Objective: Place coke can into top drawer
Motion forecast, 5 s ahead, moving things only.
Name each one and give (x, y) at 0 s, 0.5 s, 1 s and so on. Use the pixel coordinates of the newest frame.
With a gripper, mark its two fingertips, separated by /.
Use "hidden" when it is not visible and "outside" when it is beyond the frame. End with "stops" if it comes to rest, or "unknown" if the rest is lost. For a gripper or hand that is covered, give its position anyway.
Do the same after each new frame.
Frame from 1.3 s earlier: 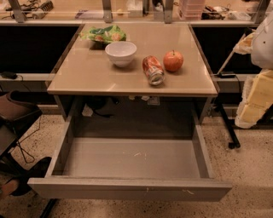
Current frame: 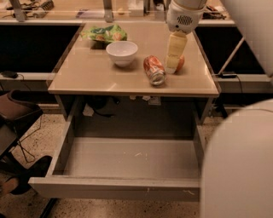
red coke can: (153, 70) (153, 70) (153, 70) (153, 70) (153, 70) (153, 70) (153, 69) (153, 68) (152, 60) (150, 49) (141, 50)
robot gripper: (170, 72)/(172, 31) (161, 65)/(164, 26) (153, 58)/(155, 20) (155, 73)/(157, 35) (154, 81)/(153, 44) (153, 84)/(149, 48) (153, 82)/(150, 53) (151, 81)/(150, 58) (147, 74)/(147, 54) (141, 63)/(143, 47) (128, 66)/(133, 50)

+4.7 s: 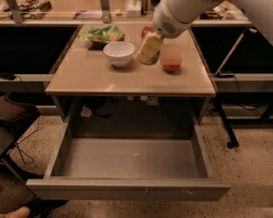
red coke can: (150, 45) (137, 52) (139, 73) (148, 101) (157, 129) (156, 132) (148, 139) (149, 143) (151, 143) (151, 143) (149, 148)
robot gripper: (139, 60)/(142, 45) (122, 69)/(128, 53) (122, 89)/(130, 74) (132, 116)/(139, 102) (142, 143)/(148, 130) (140, 145)/(146, 133) (134, 152)/(140, 140) (135, 153)/(141, 142) (137, 153)/(143, 142) (137, 153)/(143, 142) (135, 155)/(144, 140)

